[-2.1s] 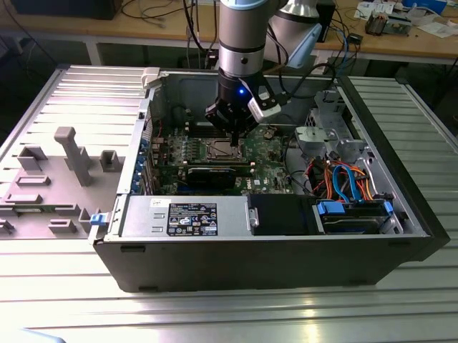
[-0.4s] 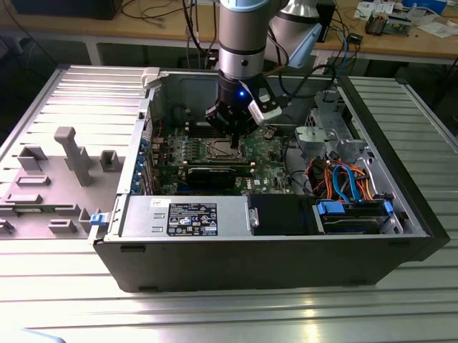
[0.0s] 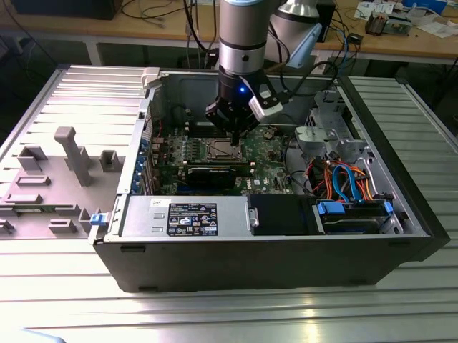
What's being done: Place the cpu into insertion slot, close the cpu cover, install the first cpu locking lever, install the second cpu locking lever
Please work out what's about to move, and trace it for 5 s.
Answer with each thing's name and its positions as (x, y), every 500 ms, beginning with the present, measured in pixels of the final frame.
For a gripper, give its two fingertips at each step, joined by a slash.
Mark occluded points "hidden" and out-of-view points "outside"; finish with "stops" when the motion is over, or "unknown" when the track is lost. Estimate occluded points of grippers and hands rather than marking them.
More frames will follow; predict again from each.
gripper: (235, 144)/(235, 144) (235, 143)/(235, 143) (234, 147)/(234, 147) (228, 149)/(228, 149) (224, 152)/(224, 152) stops

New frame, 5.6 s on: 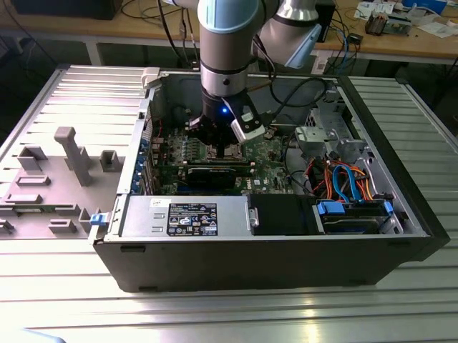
gripper: (221, 154)/(221, 154) (217, 155)/(217, 155) (214, 156)/(213, 156) (213, 158)/(213, 158) (212, 158)/(211, 158) (210, 158)/(210, 158) stops

